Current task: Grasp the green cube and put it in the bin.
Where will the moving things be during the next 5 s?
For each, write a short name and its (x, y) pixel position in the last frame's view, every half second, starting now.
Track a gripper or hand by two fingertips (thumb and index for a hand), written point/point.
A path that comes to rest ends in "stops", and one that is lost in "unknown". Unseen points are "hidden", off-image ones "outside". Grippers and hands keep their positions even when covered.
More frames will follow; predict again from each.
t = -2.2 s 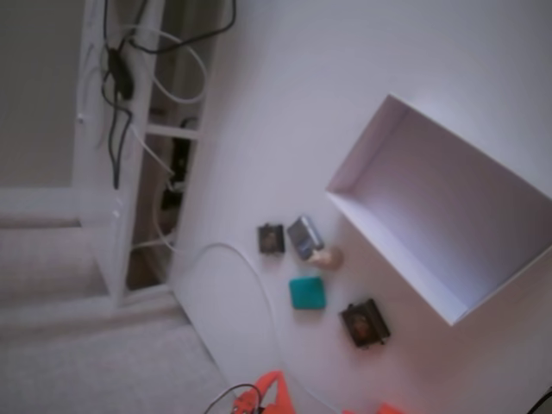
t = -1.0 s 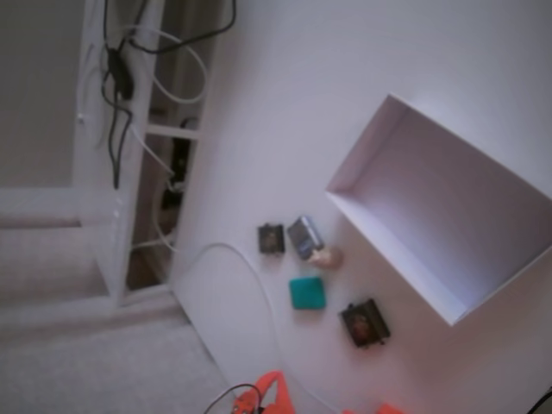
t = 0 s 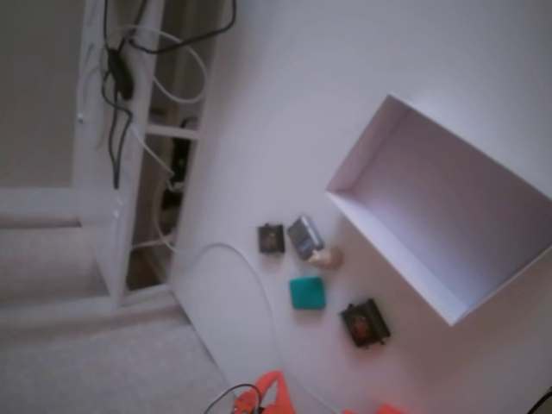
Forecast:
orange robot gripper: (277, 373)/(281, 373) (277, 373)/(281, 373) (277, 373)/(281, 373) (277, 373)/(281, 373) (277, 373)/(281, 373) (277, 373)/(281, 373) (261, 366)/(265, 368) (128, 377)/(138, 375) (16, 343)/(66, 341) (93, 269)/(166, 294) (246, 266)/(269, 328)

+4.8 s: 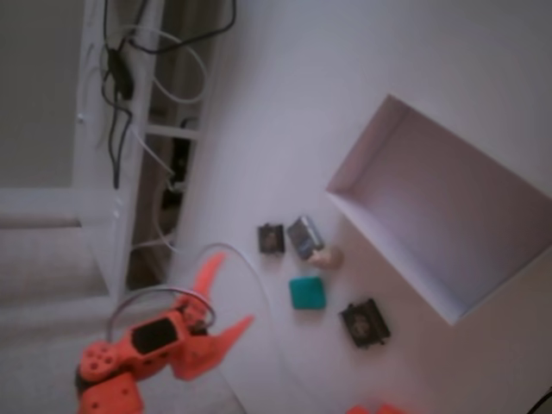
green cube: (307, 293) (307, 293) (307, 293) (307, 293) (307, 293) (306, 291) (306, 287) (308, 299) (296, 305) (277, 290) (303, 254)
orange robot gripper: (223, 254)/(253, 317) (282, 283)/(294, 343) (285, 264)/(298, 317) (280, 260)/(297, 321) (294, 254)/(311, 320) (298, 254)/(311, 311) (301, 265)/(308, 305) (305, 280)/(311, 317) (288, 287)/(288, 311) (267, 274)/(263, 291) (303, 207)/(288, 256)

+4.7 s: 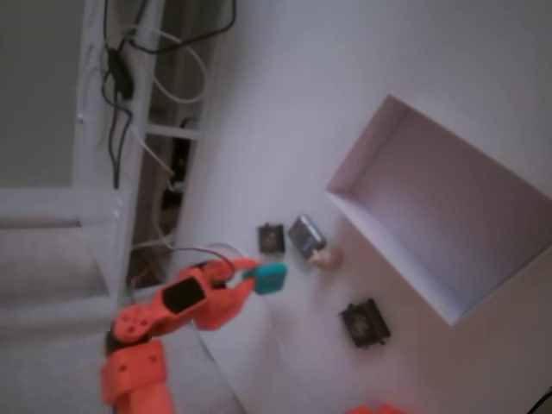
green cube: (268, 279) (326, 238) (384, 197) (387, 190) (398, 212) (393, 196) (394, 181) (419, 186) (405, 164) (371, 190) (363, 202)
orange robot gripper: (259, 264)/(254, 280) (332, 168)/(311, 240) (405, 73)/(367, 201) (390, 42)/(370, 191) (393, 72)/(382, 213) (397, 65)/(378, 200) (411, 56)/(378, 187) (449, 62)/(402, 189) (428, 43)/(389, 171) (382, 89)/(357, 195) (371, 105)/(349, 206)

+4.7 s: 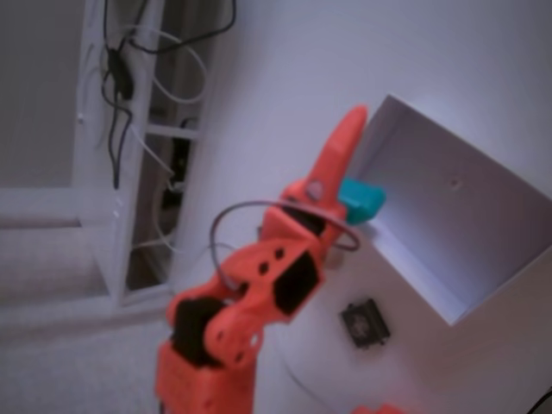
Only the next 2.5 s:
green cube: (358, 201) (366, 203) (374, 205) (380, 205) (361, 191) (363, 187)
orange robot gripper: (363, 107)/(344, 205) (377, 104)/(352, 206) (390, 101)/(360, 207) (402, 99)/(366, 208) (372, 98)/(348, 199) (369, 96)/(347, 196)
human hand: outside outside outside (396, 93)/(372, 163) (359, 129)/(343, 171) (358, 155)/(342, 180)

